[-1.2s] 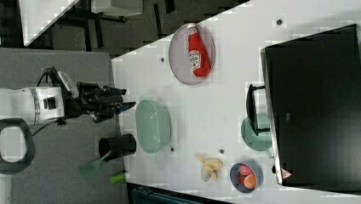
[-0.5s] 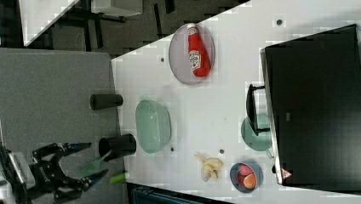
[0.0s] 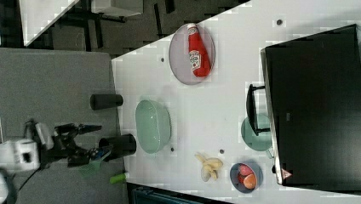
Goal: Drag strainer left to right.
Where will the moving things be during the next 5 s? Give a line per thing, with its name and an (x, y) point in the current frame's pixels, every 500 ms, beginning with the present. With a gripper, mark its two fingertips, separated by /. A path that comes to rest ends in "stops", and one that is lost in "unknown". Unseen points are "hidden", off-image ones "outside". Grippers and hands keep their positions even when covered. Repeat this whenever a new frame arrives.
green oval strainer: (153, 126) (153, 126) (153, 126) (154, 126) (156, 126) (162, 125) (168, 123) (181, 120) (198, 116) (206, 115) (210, 116)
black robot gripper: (102, 127)/(112, 148) (122, 127)/(129, 147) (141, 127)/(146, 146) (149, 122)/(154, 143) (158, 118)/(162, 139) (165, 115)/(169, 137) (172, 113)/(175, 136) (186, 109)/(189, 133) (206, 103)/(209, 129) (206, 102)/(210, 128) (196, 104)/(204, 127)

